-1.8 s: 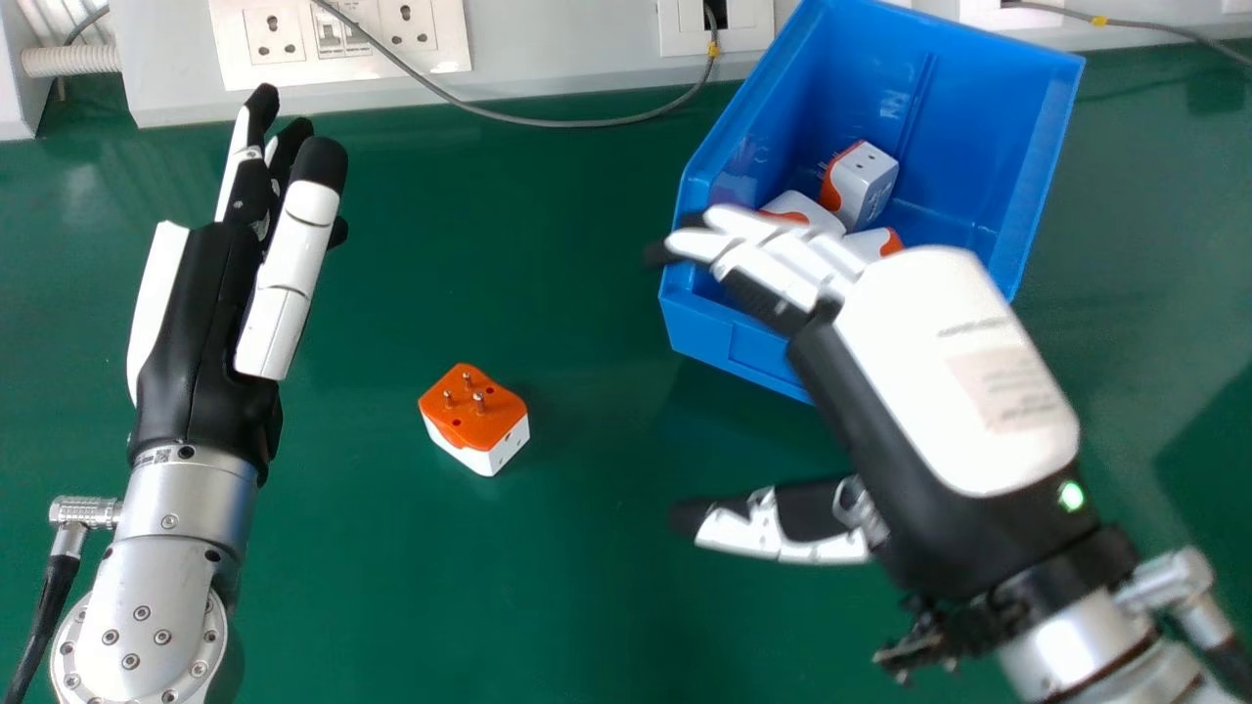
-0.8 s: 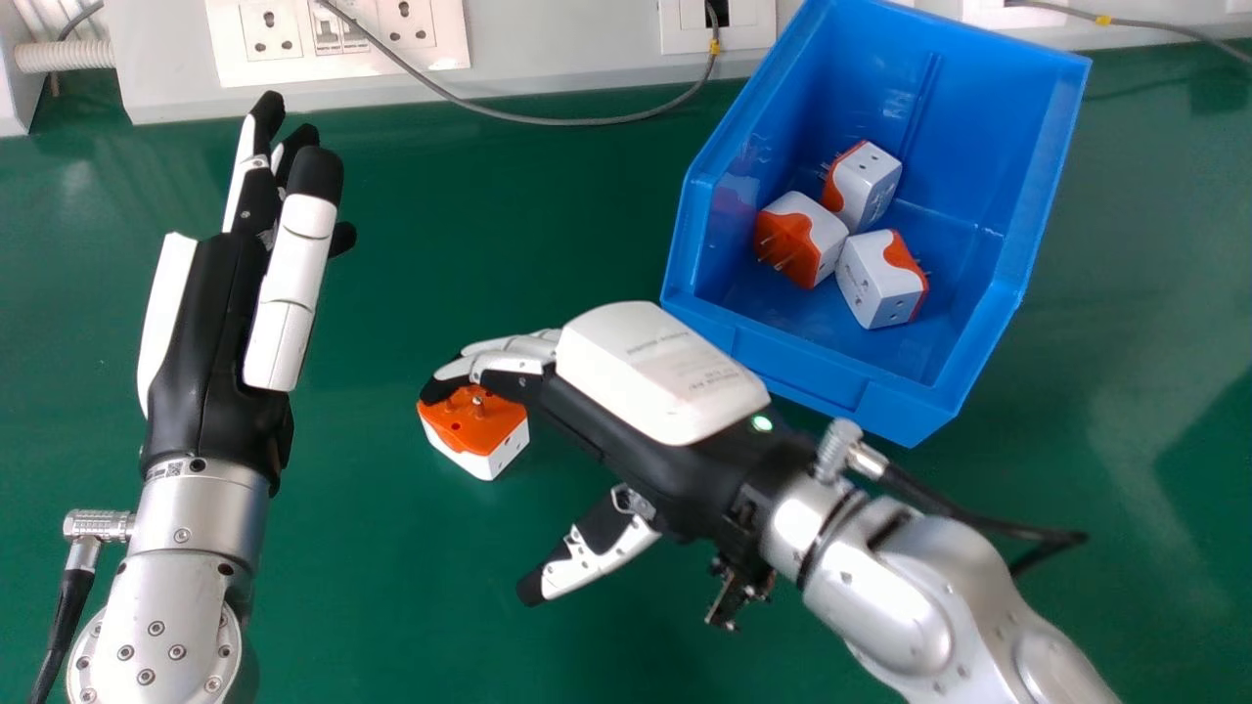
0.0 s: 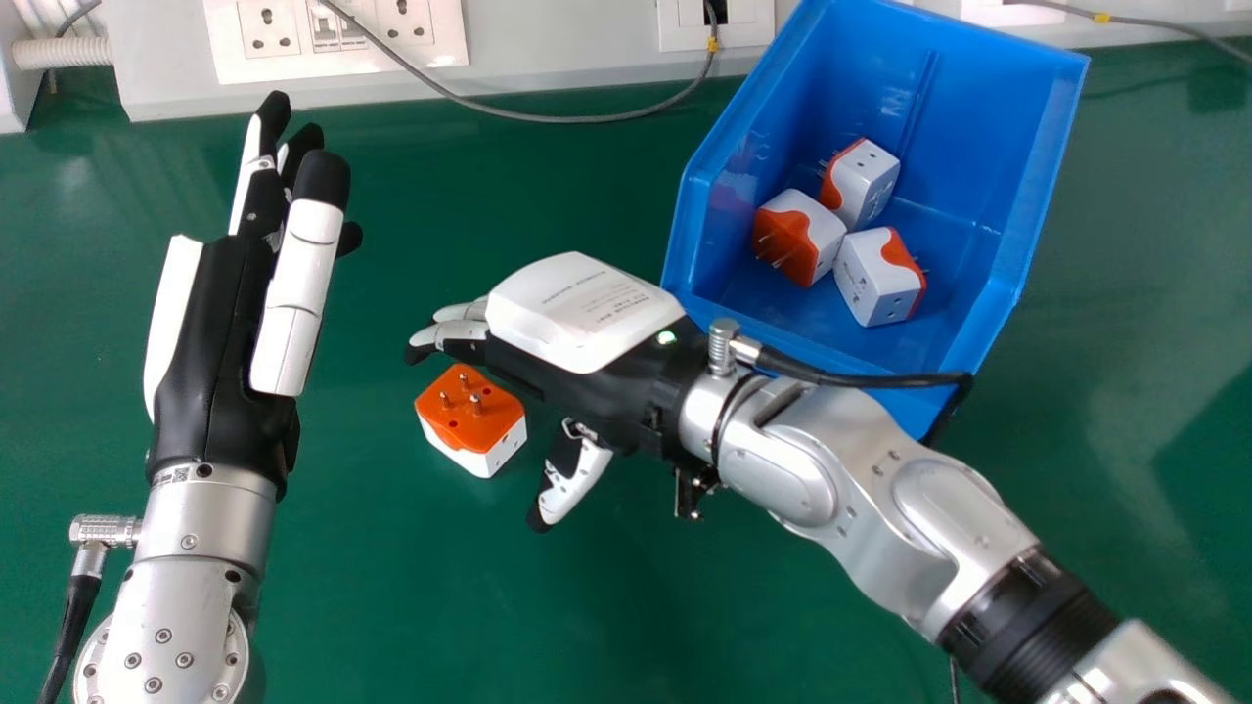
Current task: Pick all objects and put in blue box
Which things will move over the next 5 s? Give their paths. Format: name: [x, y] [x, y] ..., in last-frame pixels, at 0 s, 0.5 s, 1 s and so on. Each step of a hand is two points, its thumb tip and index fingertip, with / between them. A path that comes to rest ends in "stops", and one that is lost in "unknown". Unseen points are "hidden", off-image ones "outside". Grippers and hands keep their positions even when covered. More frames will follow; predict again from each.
left robot hand: [325, 160]/[276, 98] [329, 168]/[278, 104] [331, 170]/[284, 106] [333, 178]/[287, 113] [340, 172]/[291, 110] [338, 172]/[290, 110] [344, 174]/[291, 111] [362, 180]/[305, 115] [346, 192]/[290, 131] [339, 192]/[285, 127] [335, 192]/[283, 124]
right robot hand: [538, 520]/[411, 356] [503, 487]/[399, 360] [503, 481]/[409, 379] [513, 481]/[414, 381] [536, 488]/[429, 380] [538, 473]/[434, 372] [522, 448]/[423, 342] [505, 467]/[411, 360] [501, 473]/[407, 372] [502, 483]/[401, 380] [507, 483]/[396, 370]

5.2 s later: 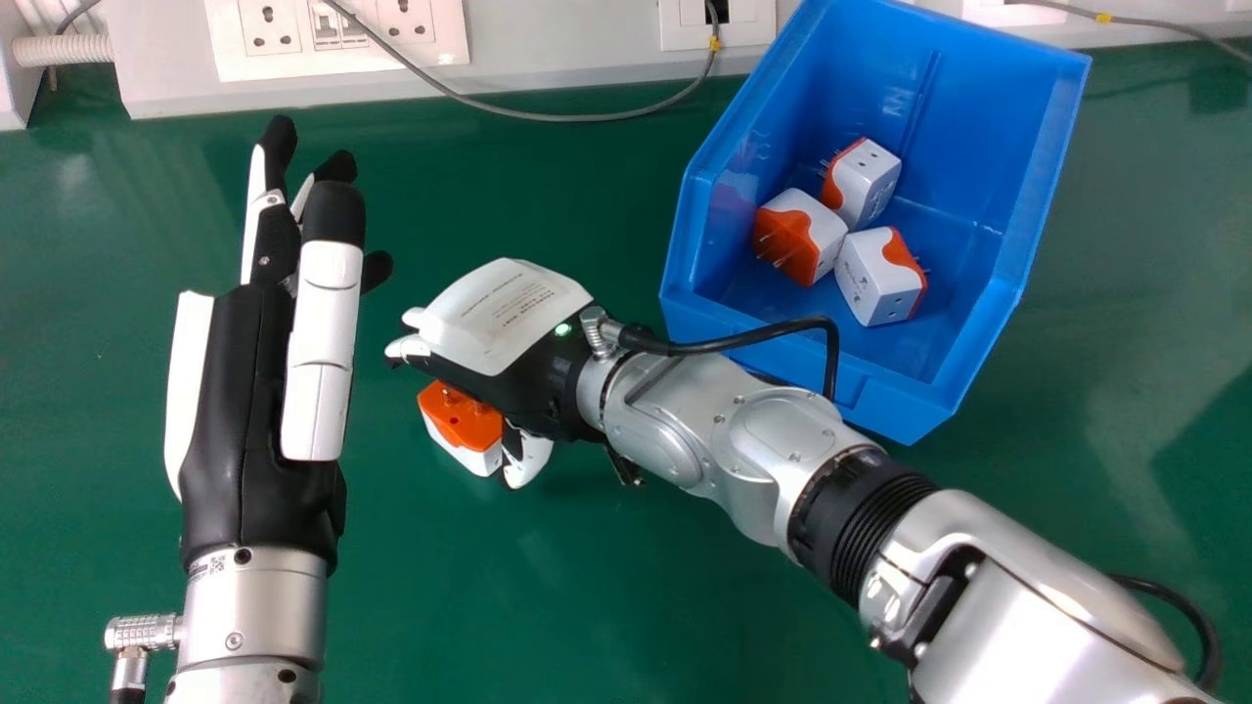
orange and white plug adapter: [473, 418] [473, 418] [473, 418] [473, 418] [478, 420] [498, 427] [533, 442] [567, 459] [572, 462] stops
left robot hand: [335, 192]/[282, 123] [361, 193]/[304, 123] [368, 199]/[311, 129] [366, 207]/[310, 136] [366, 209]/[312, 140] [365, 209]/[313, 141] [362, 209]/[311, 140] [360, 210]/[309, 140] [361, 208]/[310, 138] [362, 199]/[313, 131] [364, 197]/[315, 128]
right robot hand: [511, 481]/[393, 362] [532, 496]/[413, 381] [541, 505]/[421, 389] [541, 506]/[421, 390] [538, 508]/[422, 397] [540, 510]/[442, 408] [547, 515]/[474, 431] [558, 523]/[504, 456] [562, 524]/[511, 458] [563, 524]/[516, 460] [565, 522]/[521, 455]

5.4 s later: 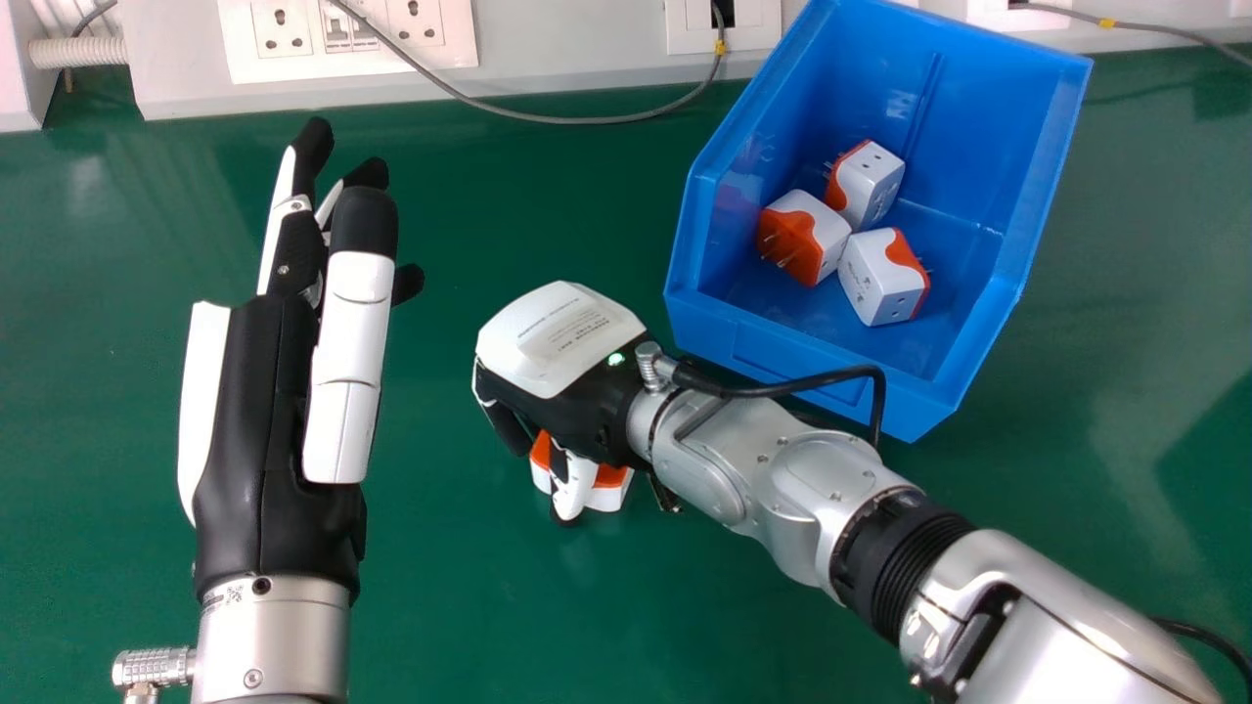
orange and white plug adapter: [581, 463] [614, 434] [614, 436] [609, 442] [602, 449] stops
left robot hand: [366, 196]/[317, 125] [366, 196]/[315, 125] [368, 192]/[317, 119] [369, 187]/[318, 117] [371, 180]/[320, 112] [384, 175]/[328, 109] [401, 178]/[337, 115] [405, 184]/[338, 123] [413, 180]/[348, 119] [421, 176]/[358, 116] [429, 170]/[366, 110]
right robot hand: [565, 520]/[524, 452] [571, 477]/[556, 407] [561, 463]/[558, 387] [548, 462]/[550, 387] [537, 477]/[532, 401] [523, 495]/[498, 418] [514, 487]/[482, 412] [528, 489]/[493, 415] [560, 515]/[510, 391] [591, 542]/[528, 368] [620, 557]/[529, 367]

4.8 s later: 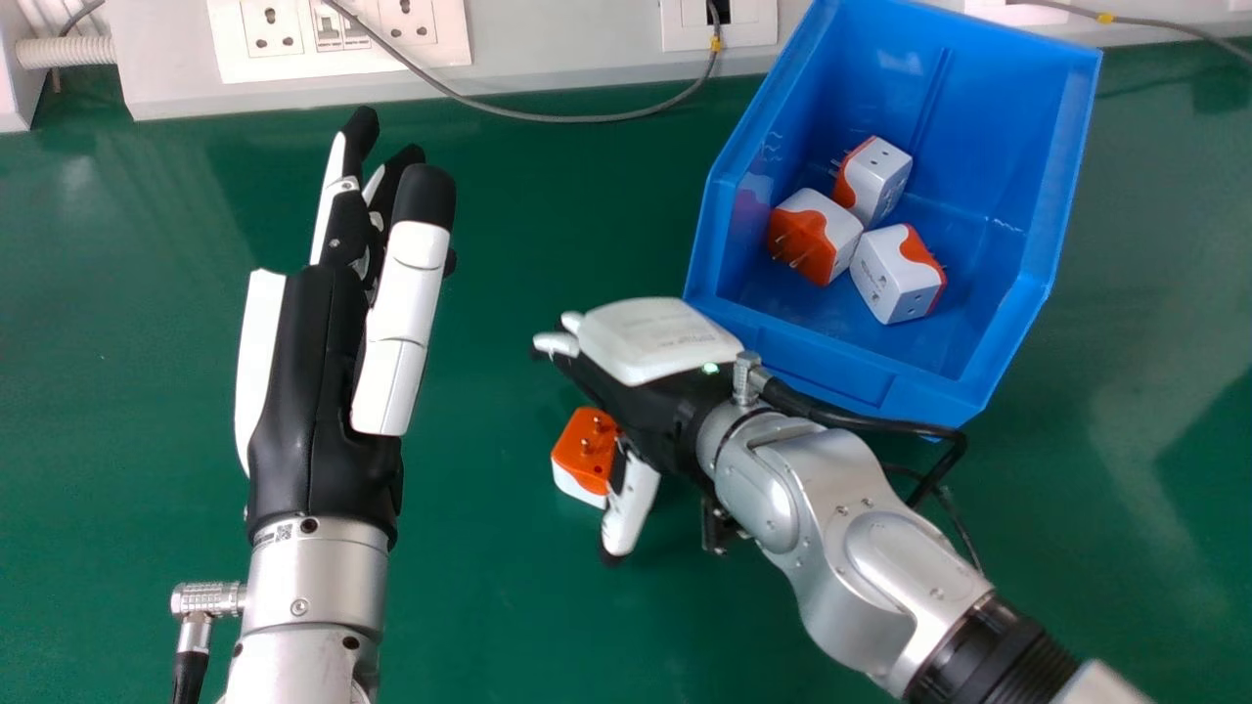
right robot hand: [610, 557]/[538, 354] [634, 555]/[514, 387] [622, 538]/[528, 430] [630, 537]/[530, 439] [638, 536]/[531, 448] [646, 536]/[532, 458] [655, 524]/[532, 457] [665, 512]/[532, 456] [671, 499]/[540, 446] [674, 488]/[547, 435] [668, 487]/[555, 423]

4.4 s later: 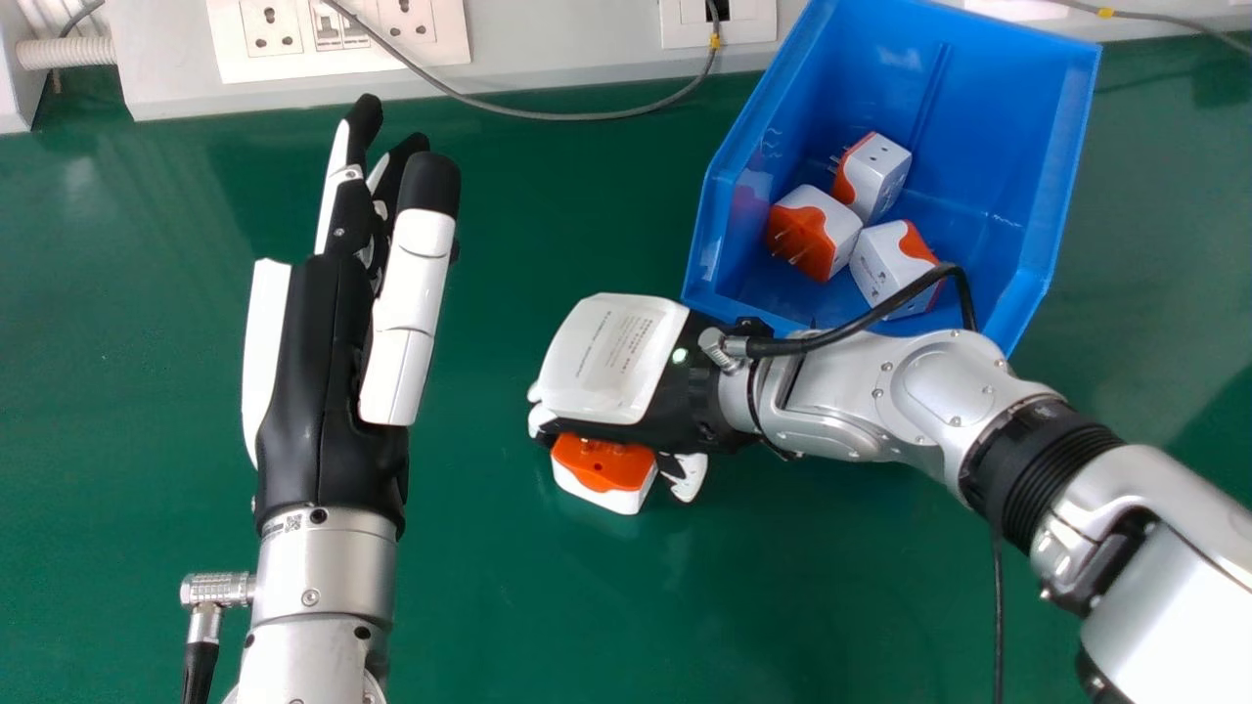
orange and white plug adapter: [604, 460] [606, 459] [608, 458] [571, 479] [547, 498] [573, 492] [621, 429] [704, 298] [786, 166] [821, 158] [855, 149]
left robot hand: [432, 162]/[368, 102] [433, 159]/[368, 97] [434, 156]/[368, 92] [425, 159]/[360, 98] [412, 163]/[351, 106] [393, 177]/[338, 119] [391, 193]/[333, 125] [388, 211]/[328, 136] [385, 229]/[323, 147] [383, 226]/[319, 144] [380, 223]/[314, 141]
right robot hand: [675, 489]/[546, 438] [669, 487]/[554, 425] [663, 485]/[561, 413] [627, 512]/[529, 427] [601, 537]/[509, 440] [619, 543]/[542, 435] [660, 491]/[602, 364] [722, 367]/[700, 231] [785, 242]/[798, 98] [822, 230]/[831, 91] [860, 217]/[864, 84]

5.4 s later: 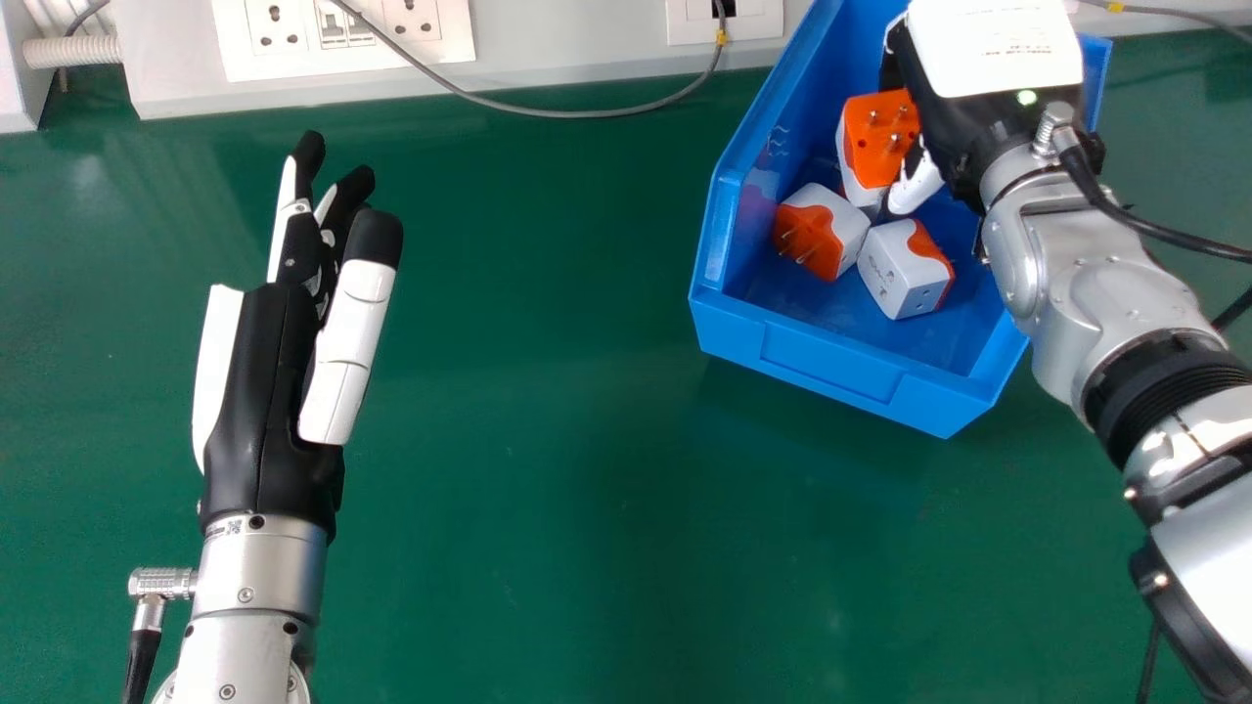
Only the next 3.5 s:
orange and white plug adapter: [882, 143] [874, 172] [908, 215] [947, 219] [949, 233] [943, 231] [938, 230] [933, 229]
orange and white plug adapter: [904, 270] [910, 272] [931, 293] [925, 293] [931, 295] [924, 297] [917, 299] [912, 301]
left robot hand: [378, 221]/[311, 139] [387, 221]/[321, 139] [393, 229]/[331, 151] [397, 223]/[335, 143] [405, 225]/[338, 145] [388, 235]/[324, 153] [371, 244]/[311, 161] [358, 252]/[299, 168]
right robot hand: [890, 207]/[890, 78] [892, 215]/[902, 72] [888, 219]/[908, 23] [869, 201]/[890, 4] [833, 219]/[890, 4] [751, 361]/[832, 127] [669, 503]/[774, 250] [603, 616]/[728, 348]

